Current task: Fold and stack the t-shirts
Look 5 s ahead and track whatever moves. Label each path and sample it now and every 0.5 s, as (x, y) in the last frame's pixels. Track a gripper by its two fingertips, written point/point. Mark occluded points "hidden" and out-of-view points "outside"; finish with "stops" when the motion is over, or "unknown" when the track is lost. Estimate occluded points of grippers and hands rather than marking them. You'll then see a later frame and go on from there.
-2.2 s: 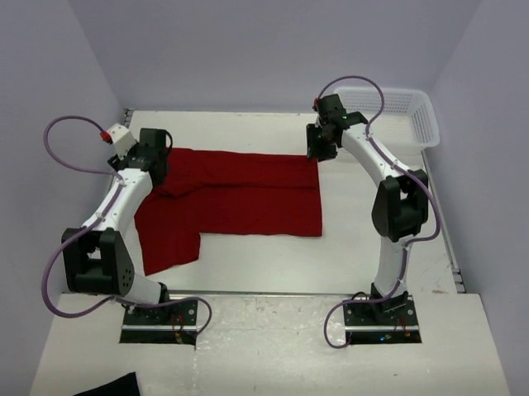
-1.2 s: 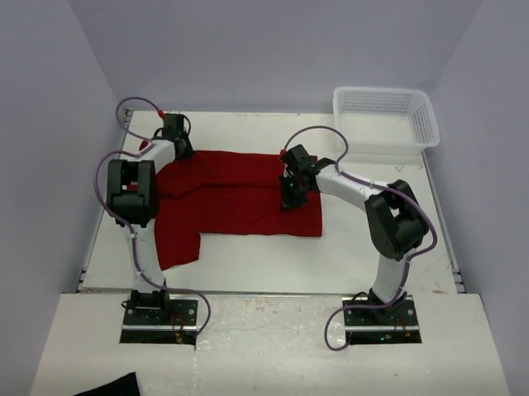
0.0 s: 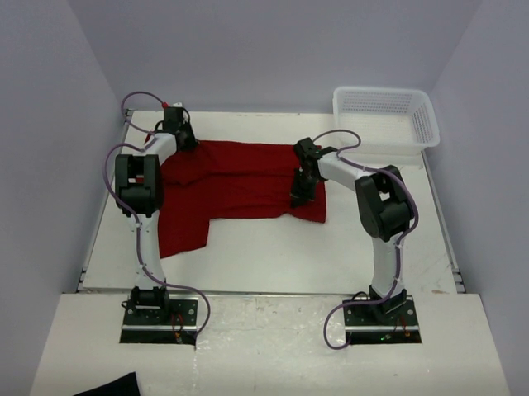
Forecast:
red t-shirt: (227, 187) (237, 188) (243, 194) stops
robot's left gripper: (196, 147)/(196, 147) (206, 147)/(206, 147) (211, 159)/(211, 159) (188, 144)/(192, 142) (197, 184)/(202, 183) (194, 189)/(205, 185) (200, 195)/(209, 191) (201, 192)/(210, 190) (201, 184)/(209, 181) (198, 179)/(206, 176) (198, 180)/(206, 178)
robot's right gripper: (292, 207)/(292, 207) (311, 214)/(311, 214) (317, 206)/(318, 206) (302, 174)/(318, 174) (296, 171)/(311, 170) (296, 175)/(310, 174) (296, 177)/(310, 176) (294, 180)/(308, 178) (293, 180)/(307, 178) stops

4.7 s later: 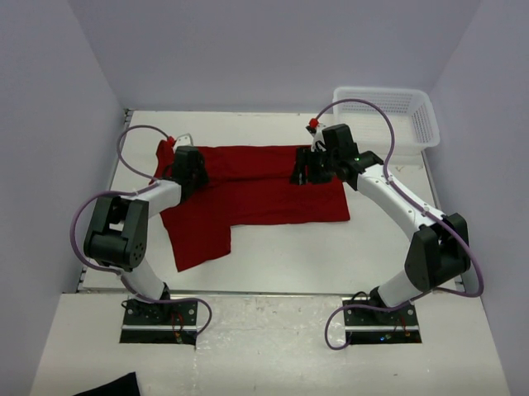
robot's left gripper: (196, 177)/(205, 175) (200, 185)/(208, 183) (203, 188)/(209, 186) (207, 180)/(207, 180) (215, 194)/(215, 194) (214, 201)/(226, 197) (226, 185)/(226, 185) (215, 191)/(215, 191) (224, 194)/(224, 194) (217, 175)/(217, 175) (225, 179)/(225, 179)
robot's right gripper: (291, 181)/(305, 179) (291, 182)/(304, 181) (290, 182)/(304, 181) (290, 182)/(304, 181) (290, 182)/(304, 181) (290, 183)/(304, 182) (298, 185)/(298, 185) (299, 184)/(299, 184) (298, 187)/(300, 187) (297, 188)/(301, 188) (289, 199)/(289, 199)

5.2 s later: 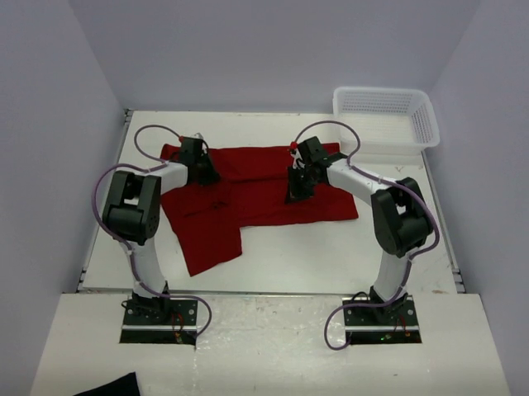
red t-shirt: (246, 196) (230, 193) (229, 192) stops
robot's left gripper: (219, 178)/(219, 178) (200, 177)/(200, 177) (189, 171)/(195, 168) (190, 167)/(199, 163) (191, 182)/(200, 179) (179, 214)/(187, 209) (166, 233)/(175, 229) (168, 270)/(180, 265) (171, 269)/(181, 264) (169, 272)/(179, 266) (166, 275)/(177, 269)
robot's right gripper: (285, 203)/(285, 203) (284, 206)/(284, 206) (320, 202)/(331, 204) (329, 215)/(340, 219) (331, 214)/(335, 216) (331, 212)/(331, 212) (326, 209)/(326, 209) (321, 207)/(321, 207) (320, 205)/(320, 205) (318, 204)/(318, 204) (316, 203)/(316, 203)

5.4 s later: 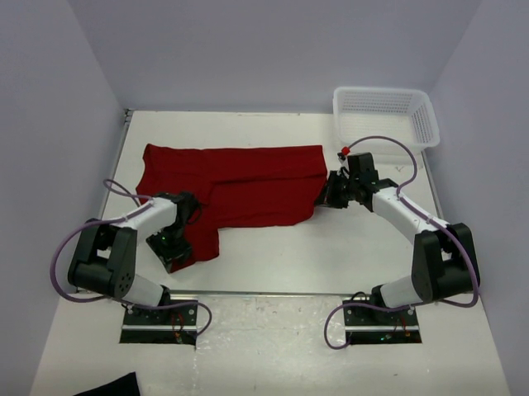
red t-shirt: (225, 195) (225, 195) (225, 195) (225, 194) (225, 193) (226, 192) (227, 191) (229, 187) (231, 182) (231, 179) (232, 176)
robot's left gripper: (169, 271)/(181, 264) (172, 270)/(181, 265) (170, 270)/(182, 265) (178, 267)/(184, 264) (190, 259)/(190, 259) (189, 245)/(189, 245) (174, 242)/(174, 242) (158, 219)/(158, 219) (154, 195)/(154, 195) (162, 175)/(162, 175) (159, 158)/(159, 158)
robot's right gripper: (314, 203)/(314, 203) (313, 203)/(313, 203) (313, 205)/(313, 205) (312, 205)/(312, 205) (311, 204)/(311, 204) (310, 205)/(310, 205) (317, 204)/(317, 204) (330, 195)/(330, 195) (334, 193)/(334, 193) (328, 179)/(328, 179) (331, 176)/(331, 176)

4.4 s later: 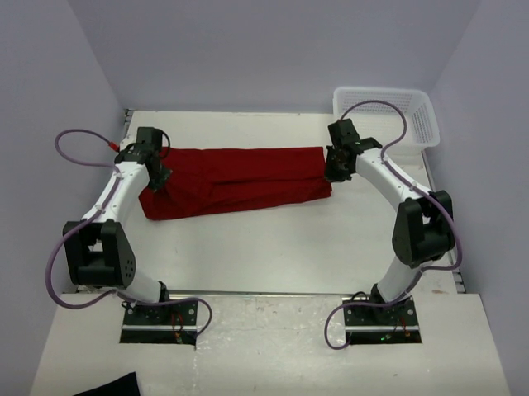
robot's left gripper: (161, 184)/(161, 184) (158, 158)/(158, 158) (162, 161)/(162, 161) (152, 145)/(169, 133) (169, 148)/(183, 136) (187, 181)/(200, 173) (184, 196)/(194, 190) (184, 191)/(195, 185) (189, 180)/(197, 176) (195, 173)/(196, 173) (195, 170)/(195, 170)
robot's right gripper: (329, 181)/(329, 181) (330, 178)/(330, 178) (329, 172)/(329, 172) (321, 144)/(332, 145) (316, 159)/(323, 159) (311, 163)/(319, 163) (312, 166)/(320, 166) (312, 166)/(319, 166) (311, 167)/(318, 167) stops

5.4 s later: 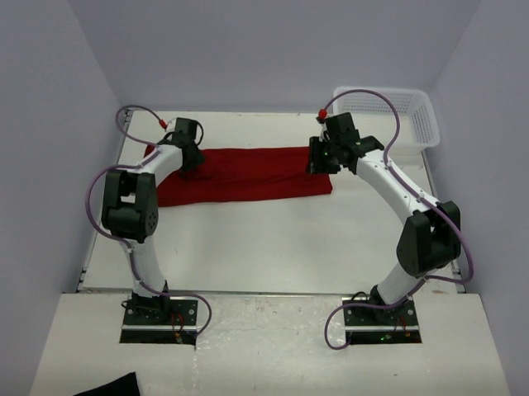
robot's left gripper: (190, 167)/(198, 163) (193, 170)/(199, 167) (197, 169)/(197, 169) (193, 153)/(193, 153) (206, 151)/(216, 148) (189, 137)/(202, 131) (197, 163)/(197, 163) (196, 176)/(196, 176) (198, 178)/(198, 178) (204, 167)/(204, 167) (212, 164)/(212, 164)
robot's right gripper: (307, 171)/(315, 171) (306, 171)/(314, 171) (306, 171)/(313, 171) (305, 173)/(313, 173) (304, 174)/(312, 174) (302, 172)/(310, 173) (303, 169)/(303, 169) (306, 176)/(306, 176) (305, 174)/(305, 174) (305, 177)/(305, 177) (300, 212)/(300, 212)

